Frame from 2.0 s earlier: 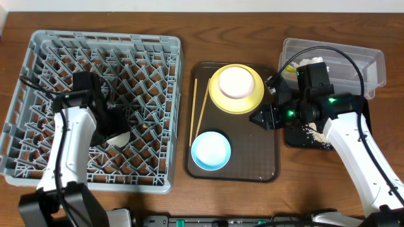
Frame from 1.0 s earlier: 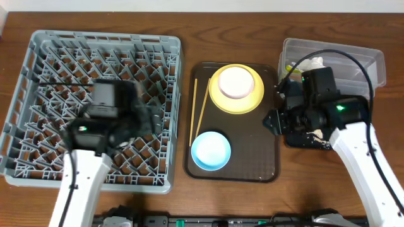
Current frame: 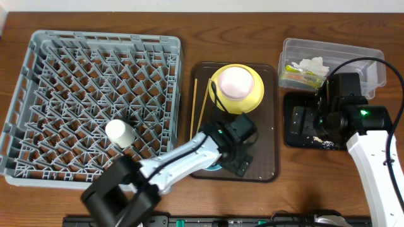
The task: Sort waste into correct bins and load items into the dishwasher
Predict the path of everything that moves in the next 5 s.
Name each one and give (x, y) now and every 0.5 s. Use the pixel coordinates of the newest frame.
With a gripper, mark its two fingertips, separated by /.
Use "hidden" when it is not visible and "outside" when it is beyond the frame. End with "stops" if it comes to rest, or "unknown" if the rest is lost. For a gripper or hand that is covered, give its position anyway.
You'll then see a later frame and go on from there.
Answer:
light blue bowl: (211, 151) (212, 147) (215, 141) (183, 101) (153, 69) (143, 52) (133, 54) (125, 58) (126, 65) hidden hidden
robot's left gripper: (219, 153)/(243, 168) (229, 160)/(232, 163) (232, 154)/(233, 155) (199, 97)/(199, 97) (157, 65)/(157, 65) (146, 47)/(147, 47) (138, 51)/(139, 51) (130, 60)/(132, 58) (123, 79)/(129, 66) (132, 80)/(153, 72) (209, 80)/(233, 93)
robot's right gripper: (292, 122)/(325, 130) (292, 122)/(325, 131) (292, 123)/(325, 131) (292, 123)/(325, 131) (292, 123)/(325, 131) (292, 123)/(325, 131) (292, 123)/(325, 131) (292, 123)/(325, 131) (292, 123)/(325, 131) (292, 123)/(325, 132) (297, 129)/(331, 138)

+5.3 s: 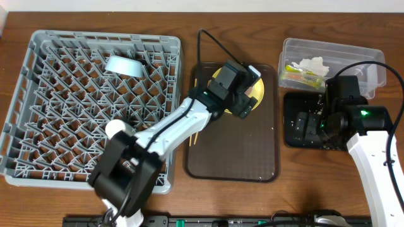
pale pink bowl: (235, 83) (235, 83) (232, 84) (204, 81) (162, 81) (148, 87) (143, 92) (138, 93) (138, 93) (138, 93) (140, 98)
robot's left gripper: (233, 84)/(252, 101) (236, 92)/(248, 104) (240, 99)/(240, 99) (222, 88)/(222, 88) (173, 77)/(174, 77) (149, 77)/(149, 77) (145, 80)/(145, 80) (129, 89)/(133, 79) (124, 88)/(124, 84) (126, 84)/(126, 84) (124, 82)/(124, 81)

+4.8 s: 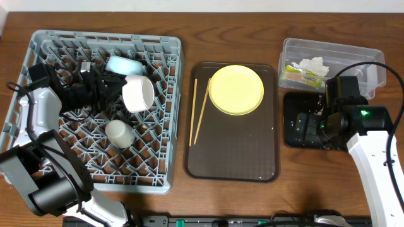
light blue bowl: (124, 66) (129, 69) (132, 71) hidden hidden (132, 71) (128, 70) stops
pale pink bowl: (138, 93) (142, 104) (145, 113) (145, 113) (145, 113) (145, 111) hidden hidden (143, 109) stops
robot's left gripper: (125, 84)/(125, 83) (126, 83)/(126, 83) (130, 104)/(132, 93) (117, 92)/(123, 81) (170, 86)/(175, 86) (198, 96)/(202, 97) (182, 84)/(190, 85) (186, 97)/(195, 99) (200, 111)/(215, 115) (198, 114)/(213, 118) (202, 119)/(207, 120)

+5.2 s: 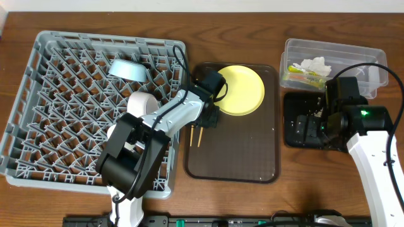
wooden chopstick: (205, 113) (203, 117) (186, 98) (167, 98) (171, 111) (173, 123) stops
robot's left gripper: (203, 122)/(204, 122) (201, 122)/(202, 122) (178, 107)/(179, 108) (165, 106)/(166, 106) (162, 113)/(173, 115) (167, 101)/(179, 103) (198, 109)/(209, 114) (194, 112)/(205, 115) (193, 114)/(204, 115) (197, 118)/(199, 118) (195, 118)/(196, 118)

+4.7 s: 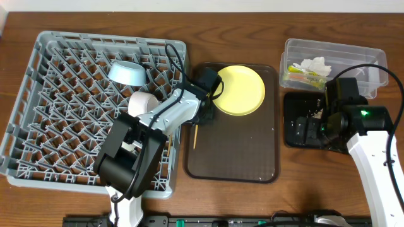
yellow plate: (237, 90) (237, 90) (237, 90) (237, 90) (237, 91) (237, 91) (237, 91) (229, 96) (223, 98) (191, 79) (172, 72)
wooden chopstick: (198, 115) (194, 105) (167, 98) (174, 108) (174, 110) (174, 112) stops
robot's left gripper: (197, 119)/(198, 119) (192, 109)/(193, 109) (164, 103)/(165, 104) (162, 110)/(172, 111) (171, 94)/(187, 96) (220, 97)/(236, 107) (235, 112)/(247, 126) (237, 121)/(240, 124) (242, 112)/(242, 113) (208, 78)/(208, 78) (182, 67)/(182, 67)

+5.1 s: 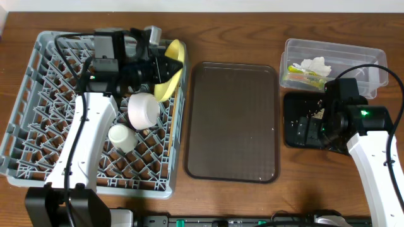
yellow plate: (169, 71) (175, 68) (172, 82) (175, 84) stops
robot's left gripper: (181, 64)/(181, 64) (182, 60)/(182, 60) (175, 68)/(176, 68) (160, 72)/(179, 67) (118, 123)/(146, 115) (109, 131)/(140, 127) (105, 150)/(140, 149) stops
robot's right gripper: (300, 136)/(335, 145) (300, 136)/(335, 145) (300, 136)/(335, 145) (299, 130)/(333, 138) (286, 111)/(318, 115) (296, 119)/(330, 123) (303, 135)/(339, 139) (303, 135)/(339, 139) (313, 131)/(351, 136) (309, 123)/(345, 125) (296, 128)/(329, 129)

